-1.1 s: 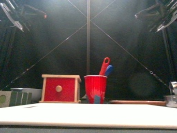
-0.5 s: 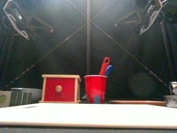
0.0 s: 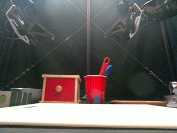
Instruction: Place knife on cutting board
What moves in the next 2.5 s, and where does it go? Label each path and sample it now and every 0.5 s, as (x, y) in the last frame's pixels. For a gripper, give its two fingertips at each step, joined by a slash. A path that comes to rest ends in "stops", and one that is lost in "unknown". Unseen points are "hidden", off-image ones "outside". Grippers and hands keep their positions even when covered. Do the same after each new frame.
red plastic knife: (100, 81) (100, 81) (100, 81) (101, 81) (97, 77) (92, 41)
left gripper: (53, 39)/(35, 45) (52, 40)/(34, 46) (51, 42)/(33, 48) (50, 44)/(32, 50) stops
right gripper: (105, 37)/(122, 40) (103, 51)/(112, 52) (104, 62)/(108, 62) (103, 70)/(106, 69) (99, 66)/(101, 65) (99, 27)/(101, 29)

